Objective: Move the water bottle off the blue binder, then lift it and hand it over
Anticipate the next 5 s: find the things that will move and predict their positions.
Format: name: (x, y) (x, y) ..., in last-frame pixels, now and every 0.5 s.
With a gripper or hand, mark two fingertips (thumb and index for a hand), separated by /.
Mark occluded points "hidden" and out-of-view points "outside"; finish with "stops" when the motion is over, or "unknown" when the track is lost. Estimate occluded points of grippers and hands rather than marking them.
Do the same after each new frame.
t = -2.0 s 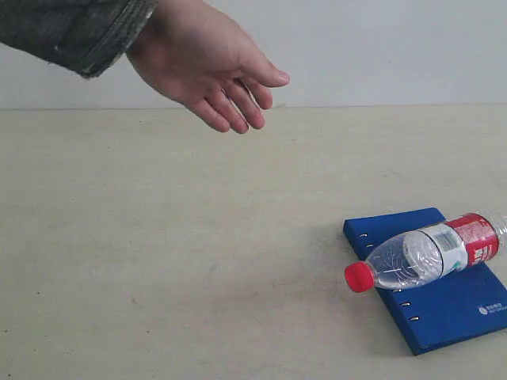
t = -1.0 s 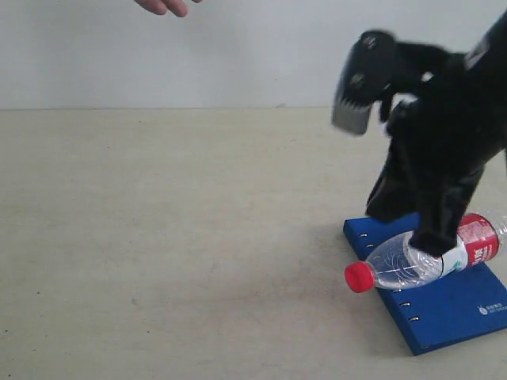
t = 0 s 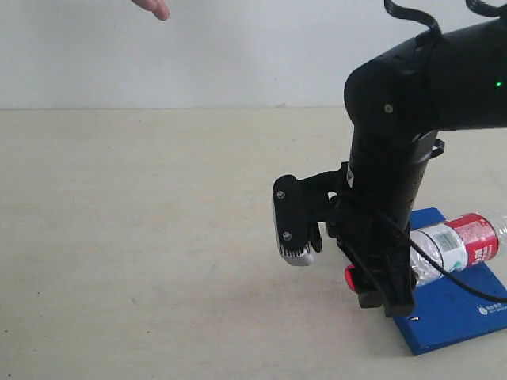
clear water bottle with red cap: (434, 252) (440, 260) (465, 199) (492, 99) (483, 110) (474, 121) (474, 132) stops
human hand: (190, 0)/(164, 16) (193, 0)/(168, 28) (195, 0)/(173, 26) (199, 0)/(178, 20) (198, 0)/(176, 26) (197, 0)/(174, 32) (203, 2)/(179, 39) (204, 8)/(179, 45) (191, 2)/(169, 39) (187, 5)/(165, 42) (186, 8)/(165, 46)
robot's right gripper: (367, 303)/(351, 250) (374, 298)/(362, 248) (388, 161)/(394, 135) outside (491, 42)/outside (478, 62)/(504, 59) (478, 66)/outside (486, 7)/outside outside (438, 279)/(464, 266) outside

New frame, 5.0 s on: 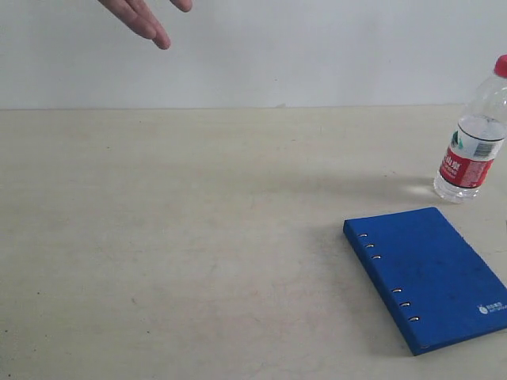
blue binder: (429, 277) (429, 277) (429, 277) (429, 277) (429, 277) (429, 277) (400, 281) (337, 299) (345, 306) (368, 264) (356, 274)
human hand: (186, 8)/(165, 46) (188, 13)/(167, 50) (194, 0)/(187, 17) (207, 6)/(200, 26) (216, 11)/(211, 31) (210, 16)/(204, 36) (205, 18)/(199, 38) (203, 16)/(196, 37) (199, 14)/(193, 33) (200, 9)/(195, 30) (208, 6)/(205, 30)
robot's left gripper: outside (9, 296)/(11, 295) (89, 338)/(93, 338) (231, 306)/(234, 306) (247, 268)/(270, 259) (288, 260)/(312, 253) (282, 253)/(308, 247) (286, 248)/(310, 238) (294, 251)/(316, 240) (274, 235)/(293, 221) (308, 261)/(324, 254)
robot's right gripper: outside (496, 289)/outside (492, 257)/(502, 250) (490, 275)/outside (484, 231)/outside (465, 251)/(490, 268) (430, 236)/(441, 258) (365, 277)/(379, 295) (347, 287)/(354, 294) (375, 237)/(381, 243) (354, 250)/(360, 254)

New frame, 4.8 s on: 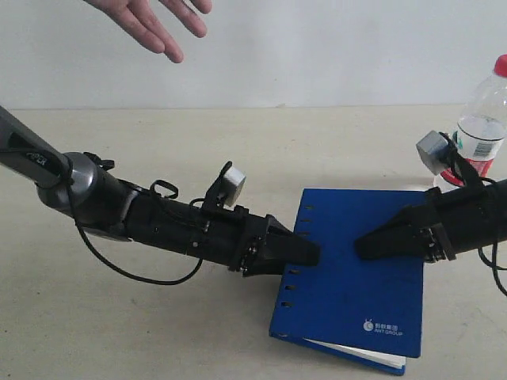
blue binder: (354, 275) (358, 272) (335, 256) (281, 213) (205, 211) (136, 200) (179, 184) (214, 112) (231, 69) (247, 30) (254, 13)
human hand: (206, 9)/(201, 33) (212, 0)/(210, 25) (228, 0)/(224, 17) (234, 0)/(215, 1) (240, 74)/(197, 71) (230, 146)/(176, 120) (227, 123)/(189, 111) (245, 52)/(202, 44) outside outside outside
robot's left gripper: (304, 264)/(320, 254) (326, 253)/(344, 248) (316, 239)/(324, 235) (253, 201)/(259, 203) (187, 251)/(199, 265) (103, 200)/(123, 211) (150, 183)/(171, 193) (143, 189)/(196, 220) (78, 156)/(87, 162) outside outside
robot's right gripper: (354, 250)/(360, 253) (362, 259)/(370, 262) (367, 268)/(384, 273) (409, 245)/(409, 245) (451, 196)/(451, 196) outside outside outside outside outside outside

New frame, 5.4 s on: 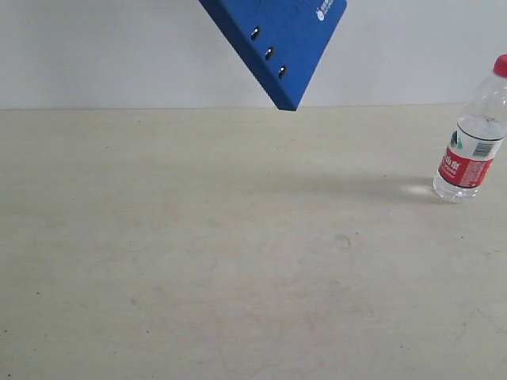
blue binder: (260, 0) (264, 21) (268, 41) (259, 45) (249, 44) (246, 49) (244, 54) (240, 56) (242, 61) (246, 50) (245, 62)
robot's right gripper: outside (501, 157)/(501, 157) outside outside outside outside outside outside outside outside outside

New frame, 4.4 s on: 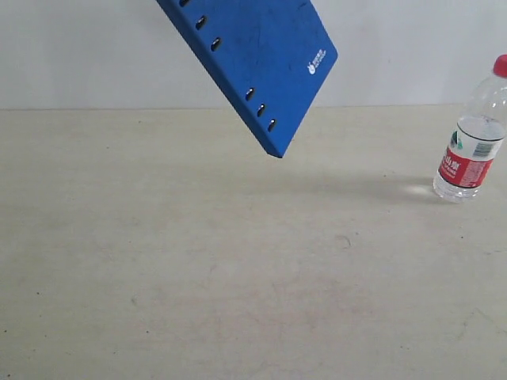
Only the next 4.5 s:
blue binder: (246, 47) (245, 59) (243, 71) (248, 71) (258, 74) (244, 72) (247, 77) (245, 80) (242, 83) (240, 85)

